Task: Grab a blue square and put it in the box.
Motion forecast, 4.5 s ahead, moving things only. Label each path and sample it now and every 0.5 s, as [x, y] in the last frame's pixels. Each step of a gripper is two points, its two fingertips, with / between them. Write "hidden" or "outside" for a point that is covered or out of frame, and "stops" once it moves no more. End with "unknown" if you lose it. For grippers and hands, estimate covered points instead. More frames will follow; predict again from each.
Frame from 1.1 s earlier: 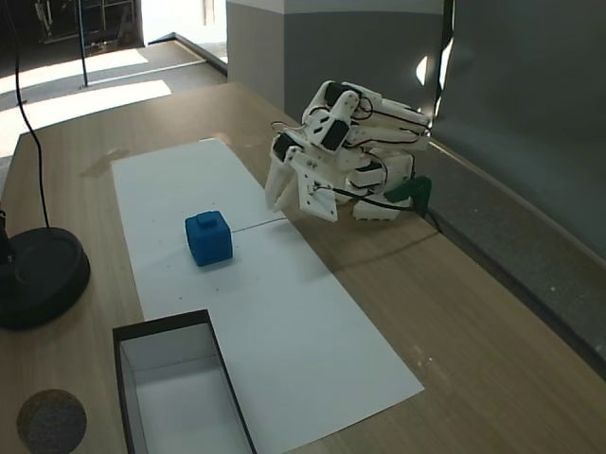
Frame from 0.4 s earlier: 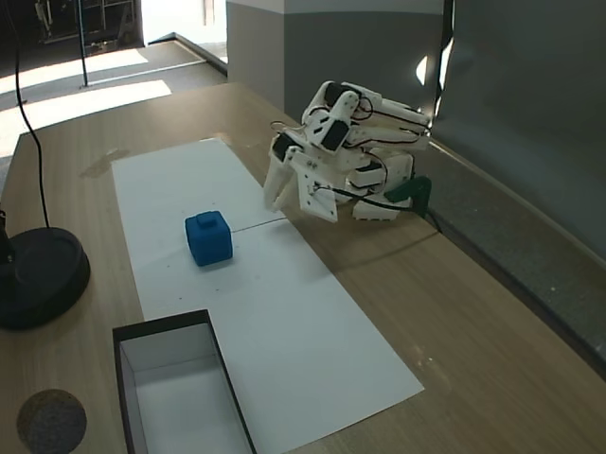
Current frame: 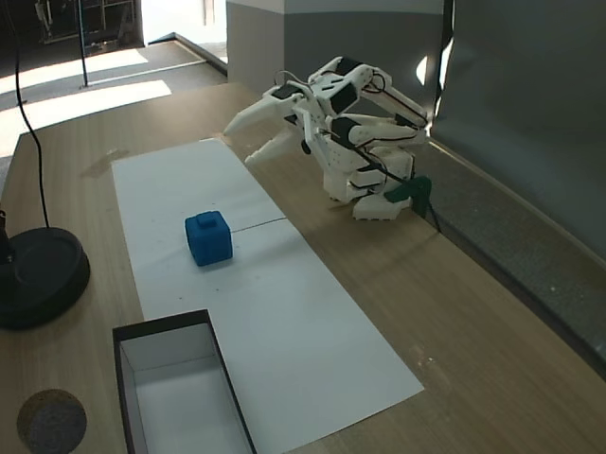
blue cube: [209, 238] [209, 238] [209, 238] [206, 206] [203, 175] [177, 245] [185, 326] [196, 390] [199, 401] [200, 403]
gripper: [242, 162]/[224, 138] [222, 181]/[183, 170] [231, 211]/[184, 225] [231, 235]/[199, 247] [205, 192]/[185, 191] [189, 265]/[172, 264] [196, 309]/[174, 317] [192, 202]/[189, 201] [248, 67]/[248, 67] [252, 99]/[252, 99]

